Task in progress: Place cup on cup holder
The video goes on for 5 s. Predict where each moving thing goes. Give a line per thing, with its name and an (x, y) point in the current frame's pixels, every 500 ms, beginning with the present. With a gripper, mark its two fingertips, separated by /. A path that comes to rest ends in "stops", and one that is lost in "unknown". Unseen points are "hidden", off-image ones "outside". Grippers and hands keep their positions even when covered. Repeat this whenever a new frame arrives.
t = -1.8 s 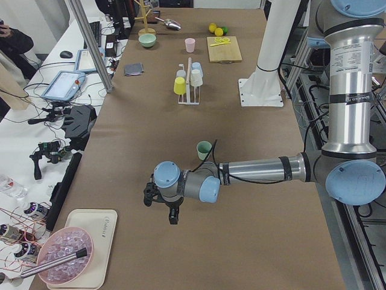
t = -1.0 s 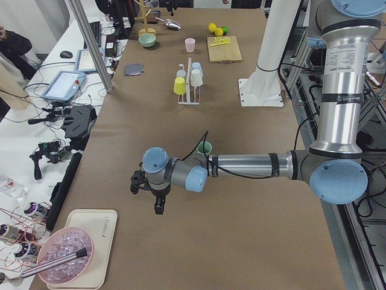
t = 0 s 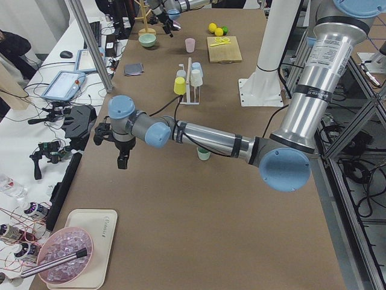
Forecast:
robot's left gripper: (126, 169)/(131, 151) (102, 151)/(107, 136) (118, 147)/(122, 133) (139, 148)/(142, 134) (153, 145)/(155, 131) (167, 147)/(169, 133) (178, 151)/(180, 138) (185, 153)/(187, 140) (193, 156)/(195, 143) (198, 159)/(200, 146) (203, 161)/(204, 148)
robot's right gripper: (171, 36)/(173, 29) (175, 43)/(176, 37) (177, 46)/(179, 40) (179, 46)/(180, 40) (181, 47)/(182, 41) (184, 49)/(184, 43) (186, 50)/(187, 44) (187, 51)/(188, 44) (188, 50)/(189, 45) (189, 50)/(190, 46) (186, 48)/(187, 43)

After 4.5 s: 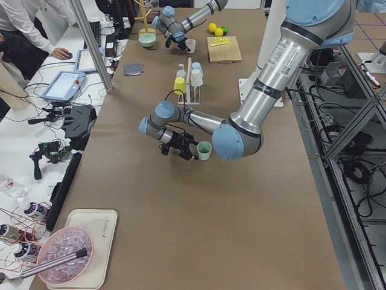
green cup: (204, 150) (204, 150) (200, 148) (196, 144) (185, 140) (163, 133) hidden hidden hidden hidden (186, 60)
pink cup: (190, 45) (188, 44) (181, 41) (173, 38) (167, 35) (163, 35) (161, 36) (161, 38) (165, 45) (169, 52) (173, 58)
robot's left gripper: (198, 159)/(200, 146) (203, 161)/(205, 148) (208, 159)/(208, 150) (205, 156)/(205, 146) (188, 150)/(187, 140) (160, 144)/(160, 133) (135, 129)/(136, 117) (117, 96)/(120, 83) (132, 64)/(141, 53) (158, 58)/(168, 50) (180, 61)/(189, 54)
robot's right gripper: (189, 50)/(190, 46) (186, 47)/(187, 43) (176, 40)/(177, 39) (169, 39)/(169, 41) (165, 35)/(164, 39) (163, 32)/(158, 38) (161, 31)/(153, 35) (162, 35)/(153, 38) (163, 40)/(153, 41) (171, 50)/(161, 51) (177, 55)/(167, 56)

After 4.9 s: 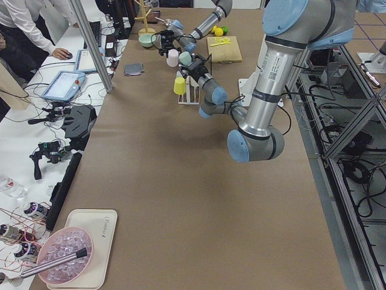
green cup: (186, 59) (188, 63) (191, 67) (192, 69) (193, 74) (196, 86) stops
pink cup: (173, 58) (175, 59) (177, 59) (179, 60) (179, 63) (182, 68) stops
robot's left gripper: (178, 61)/(188, 53) (185, 66)/(193, 58) (185, 70)/(193, 62) (185, 71)/(193, 64) (183, 73)/(193, 63) (177, 66)/(189, 56) (145, 65)/(155, 56) (111, 93)/(120, 84) (98, 132)/(107, 121) (117, 167)/(125, 153) (144, 191)/(153, 176)
robot's right gripper: (177, 55)/(167, 56) (178, 53)/(167, 54) (182, 56)/(172, 57) (183, 57)/(173, 59) (184, 54)/(170, 56) (180, 48)/(166, 50) (176, 41)/(163, 48) (168, 36)/(164, 49) (156, 28)/(159, 41) (164, 35)/(169, 43) (179, 40)/(183, 43)

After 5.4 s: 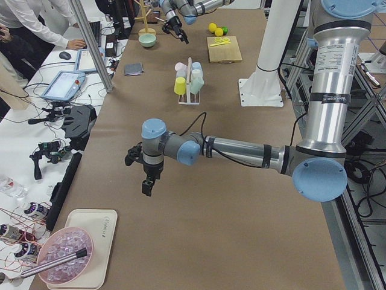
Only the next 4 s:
robot's left gripper: (157, 206)/(166, 189) (165, 207)/(171, 190) (167, 208)/(172, 189) (167, 206)/(171, 188) (171, 197)/(174, 178) (175, 197)/(177, 178) (184, 209)/(189, 189) (182, 203)/(185, 183) (180, 201)/(183, 180)
robot's right gripper: (191, 41)/(193, 41) (196, 34)/(196, 31) (197, 24)/(196, 21) (196, 16)/(195, 13) (191, 10)/(192, 6) (190, 9)/(190, 3) stops

